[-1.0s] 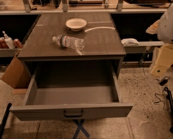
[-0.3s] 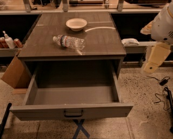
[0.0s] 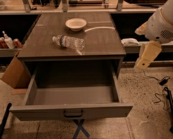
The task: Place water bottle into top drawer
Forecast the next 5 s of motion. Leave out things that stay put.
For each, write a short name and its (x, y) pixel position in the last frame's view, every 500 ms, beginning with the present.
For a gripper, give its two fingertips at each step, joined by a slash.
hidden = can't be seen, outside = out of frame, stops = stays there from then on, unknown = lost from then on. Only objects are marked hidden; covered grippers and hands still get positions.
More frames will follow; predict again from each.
clear plastic water bottle: (69, 42) (69, 42) (69, 42) (69, 42) (69, 42) (69, 42) (69, 42) (69, 42) (69, 42) (68, 39) (66, 37)
robot gripper with yellow fingers: (138, 70)/(135, 32) (134, 67)/(132, 30) (122, 55)/(122, 23) (103, 53)/(106, 24) (85, 50)/(90, 25) (80, 48)/(85, 26) (75, 47)/(81, 27) (71, 48)/(77, 29) (69, 47)/(74, 32) (69, 45)/(71, 36) (67, 42)/(70, 34)

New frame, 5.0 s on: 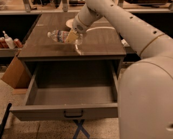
clear plastic water bottle: (66, 37) (65, 38) (65, 42) (68, 48) (74, 60) (78, 71) (77, 73) (77, 77) (76, 80) (78, 81) (82, 83)
robot gripper with yellow fingers: (67, 42)/(70, 34) (67, 44)/(70, 34) (67, 48)/(70, 38) (70, 54)/(73, 43) (75, 66)/(78, 56) (79, 76)/(80, 67) (78, 78)/(80, 69) (78, 83)/(80, 74) (77, 85)/(79, 77) (78, 87)/(80, 78) (77, 88)/(82, 80)

